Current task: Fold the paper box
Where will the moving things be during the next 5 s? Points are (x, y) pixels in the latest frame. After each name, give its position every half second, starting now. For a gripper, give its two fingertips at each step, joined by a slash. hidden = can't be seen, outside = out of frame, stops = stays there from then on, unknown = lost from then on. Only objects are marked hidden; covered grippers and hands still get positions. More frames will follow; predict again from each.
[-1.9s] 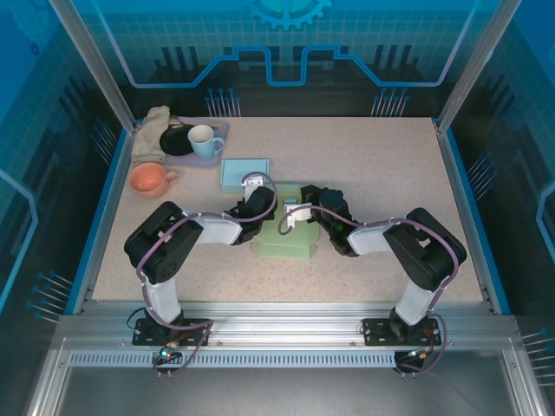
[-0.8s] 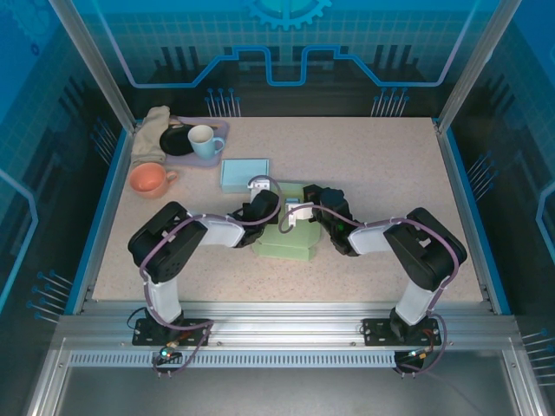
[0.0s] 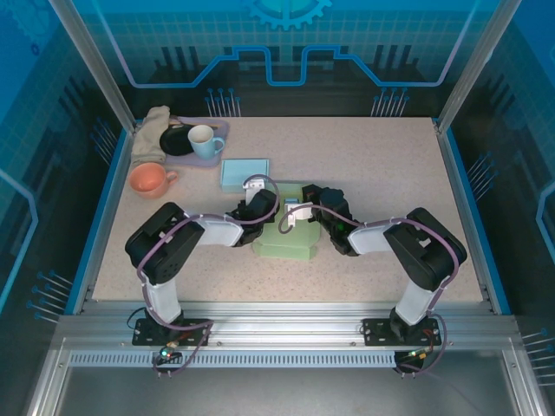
robot's left gripper: (252, 202)/(265, 201) (261, 197)/(265, 197) (261, 197)/(263, 197) (258, 197)/(260, 197) stops
robot's right gripper: (304, 188)/(304, 188) (304, 188)/(304, 188) (304, 194)/(305, 186) (316, 177)/(322, 168) (314, 173)/(325, 170) (300, 185)/(311, 184) (301, 183)/(312, 184) (297, 181)/(306, 182) (306, 199)/(317, 200) (313, 200)/(324, 201) (308, 198)/(318, 198)

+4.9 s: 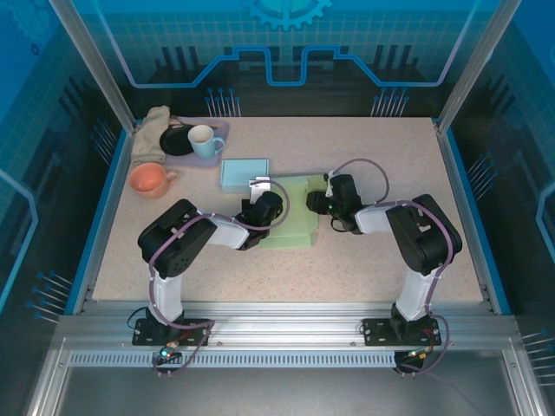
robot's right gripper: (310, 198)/(320, 198) (294, 197)/(302, 196) (299, 197)/(308, 196) (339, 188)/(351, 189) (332, 188)/(343, 188) (320, 196)/(331, 195) (315, 210)/(325, 208) (312, 204)/(323, 201) (308, 196)/(316, 194) (307, 195)/(315, 191) (307, 193)/(316, 189)

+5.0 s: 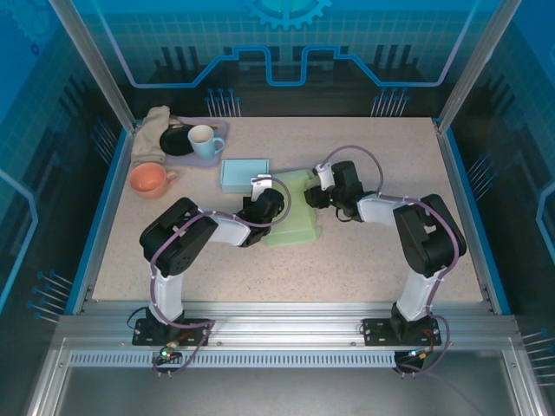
robot's right gripper: (307, 193)/(316, 189) (317, 193)/(328, 191) (325, 196)/(337, 195) (310, 193)/(321, 190) (301, 195)/(309, 191) (300, 196)/(309, 191) (307, 191)/(317, 188) (314, 189)/(321, 188) (319, 190)/(327, 188) (306, 199)/(318, 196) (320, 190)/(334, 188)

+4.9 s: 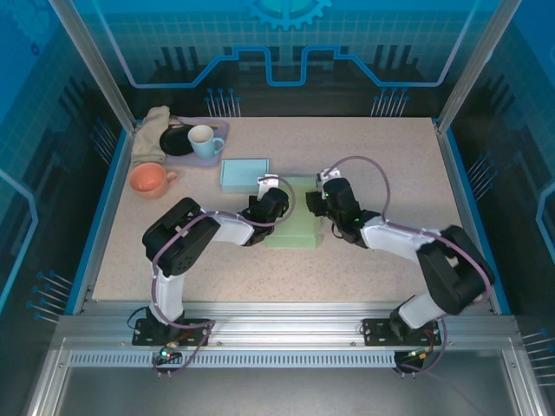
green paper box: (290, 211) (287, 222) (283, 233) (288, 231) (294, 225) (295, 224) (295, 224) (296, 224) (298, 222) (299, 216) (299, 210)
robot's left gripper: (266, 192)/(267, 192) (283, 158)/(285, 158) (301, 191)/(301, 193) (312, 206)/(311, 208) (312, 206)/(306, 215) (316, 178)/(320, 191) (256, 201)/(275, 207) (261, 222)/(279, 225) (271, 230)/(282, 232) (277, 219)/(278, 219) (270, 198)/(270, 198)
robot's right gripper: (312, 193)/(326, 190) (359, 204)/(375, 204) (384, 232)/(402, 230) (382, 236)/(400, 234) (382, 236)/(400, 234) (379, 236)/(398, 234) (355, 233)/(375, 229) (346, 233)/(366, 228) (344, 233)/(364, 228) (341, 233)/(361, 228) (341, 202)/(362, 204)

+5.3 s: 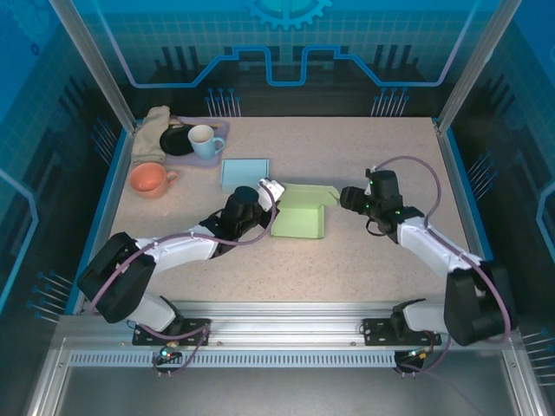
green paper box: (299, 209) (298, 210) (297, 210) (294, 212) (289, 214) (289, 214) (288, 224) (289, 230) (296, 236) (303, 240) (306, 237)
robot's left gripper: (275, 196)/(275, 196) (279, 191)/(279, 191) (280, 191)/(280, 192) (273, 198)/(274, 198) (271, 197)/(272, 197) (271, 196)/(271, 197) (266, 206)/(266, 206) (272, 211)/(272, 211) (269, 210)/(269, 210) (286, 218)/(287, 218) (285, 221)/(289, 225)
robot's right gripper: (346, 194)/(364, 198) (325, 196)/(339, 198) (330, 205)/(346, 208) (331, 217)/(347, 219) (318, 221)/(334, 222) (307, 220)/(323, 220) (312, 225)/(328, 224) (322, 218)/(341, 217) (319, 216)/(338, 214) (318, 199)/(338, 196) (313, 219)/(332, 216)

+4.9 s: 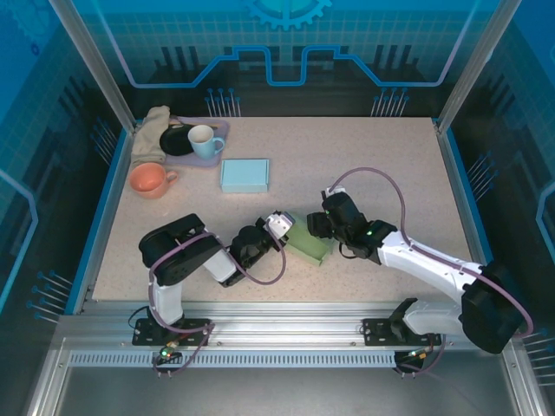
green paper box: (306, 237) (306, 237) (307, 236) (303, 237) (298, 229) (295, 228) (289, 226) stops
robot's left gripper: (289, 215)/(290, 217) (276, 226)/(283, 234) (270, 226)/(278, 232) (244, 220)/(261, 223) (250, 217)/(267, 218) (257, 215)/(272, 216) (254, 218)/(271, 219) (250, 203)/(279, 200) (252, 216)/(281, 212) (255, 222)/(282, 215) (257, 222)/(285, 215)
robot's right gripper: (313, 218)/(332, 215) (313, 221)/(332, 219) (316, 225)/(334, 222) (313, 227)/(331, 224) (302, 216)/(320, 211) (314, 222)/(333, 221) (306, 226)/(324, 226) (305, 225)/(322, 224) (307, 222)/(324, 219) stops

